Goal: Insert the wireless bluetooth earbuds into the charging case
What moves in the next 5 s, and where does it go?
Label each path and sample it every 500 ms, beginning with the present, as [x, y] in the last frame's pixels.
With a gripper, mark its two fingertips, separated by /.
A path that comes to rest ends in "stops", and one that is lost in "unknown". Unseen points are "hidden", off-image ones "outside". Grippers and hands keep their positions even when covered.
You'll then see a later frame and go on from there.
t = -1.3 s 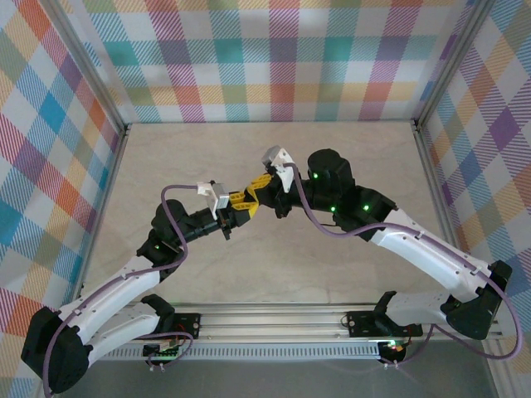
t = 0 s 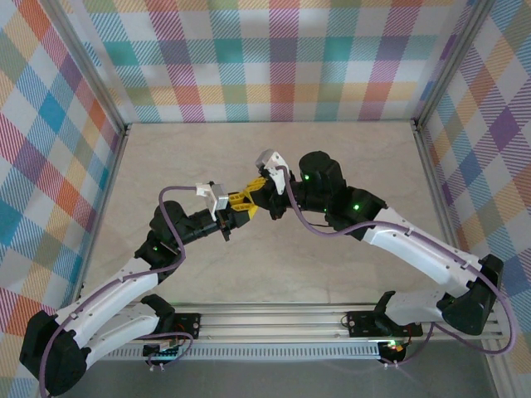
round black charging case: [251, 195] [251, 195] [250, 194] [252, 193] [255, 194] [257, 193] [256, 192] [256, 195] [263, 190] [270, 212] [276, 226]
robot's left gripper: [254, 200]/[255, 203] [253, 199]/[255, 203] [252, 198]/[254, 202] [252, 197]/[254, 200] [256, 197]/[258, 201] [257, 195]/[259, 199] [255, 191]/[257, 195] [255, 195]/[257, 198] [263, 191]/[264, 193] [262, 219]/[265, 219] [282, 228]/[285, 228]
robot's right gripper: [247, 190]/[248, 189] [248, 192]/[249, 190] [246, 196]/[251, 189] [253, 187]/[267, 171] [245, 165]/[258, 161] [243, 180]/[248, 180] [241, 179]/[245, 180] [269, 177]/[275, 173] [274, 183]/[282, 179] [305, 192]/[321, 193] [309, 196]/[327, 198]

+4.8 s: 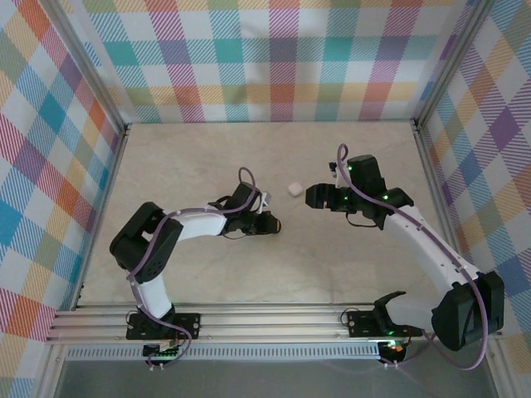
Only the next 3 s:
robot's left gripper: [273, 228]/[276, 228] [278, 228]/[286, 228] [261, 213]/[279, 215] [188, 181]/[219, 184] [166, 201]/[195, 199] [170, 201]/[198, 200] [172, 196]/[199, 195]
robot's right gripper: [307, 196]/[324, 198] [311, 195]/[331, 197] [330, 193]/[358, 196] [356, 200]/[386, 201] [352, 198]/[381, 198] [350, 194]/[378, 194] [354, 190]/[382, 191]

